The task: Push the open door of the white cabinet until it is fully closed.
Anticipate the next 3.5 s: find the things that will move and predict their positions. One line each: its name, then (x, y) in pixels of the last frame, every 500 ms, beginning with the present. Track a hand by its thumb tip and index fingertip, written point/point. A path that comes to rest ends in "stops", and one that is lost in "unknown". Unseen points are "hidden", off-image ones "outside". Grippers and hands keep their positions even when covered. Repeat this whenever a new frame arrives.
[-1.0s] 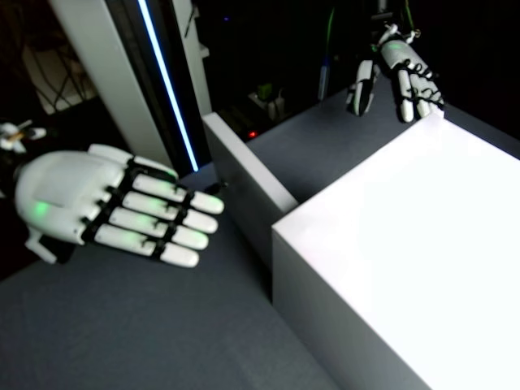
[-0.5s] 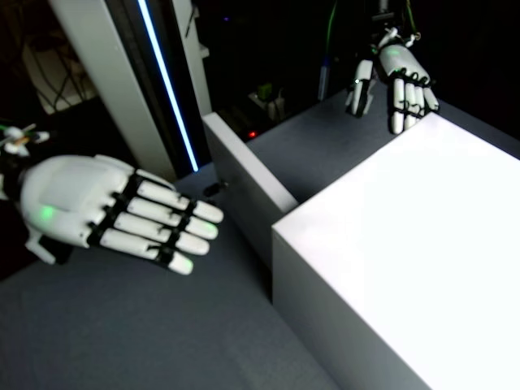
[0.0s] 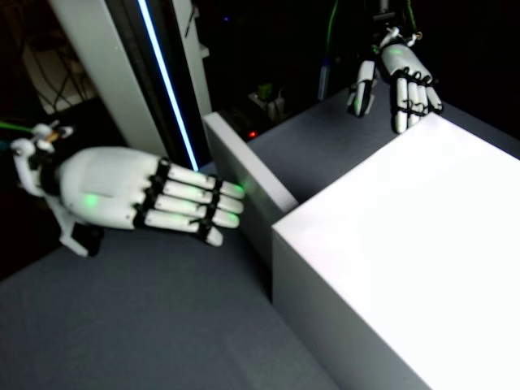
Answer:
white cabinet door: (248, 192) (272, 182) (296, 183) (319, 183) (343, 184) hidden hidden hidden
left robot hand: (197, 180)/(243, 193) (225, 169)/(262, 177) (247, 167)/(284, 172) (269, 165)/(305, 166) (291, 163)/(326, 161) (288, 164)/(331, 165) (270, 144)/(318, 138) (223, 145)/(291, 140)
right robot hand: (358, 115)/(401, 132) (359, 115)/(402, 131) (360, 114)/(404, 130) (361, 113)/(406, 130) (362, 113)/(408, 129) (362, 113)/(406, 130) (365, 112)/(410, 127) (366, 110)/(414, 121)

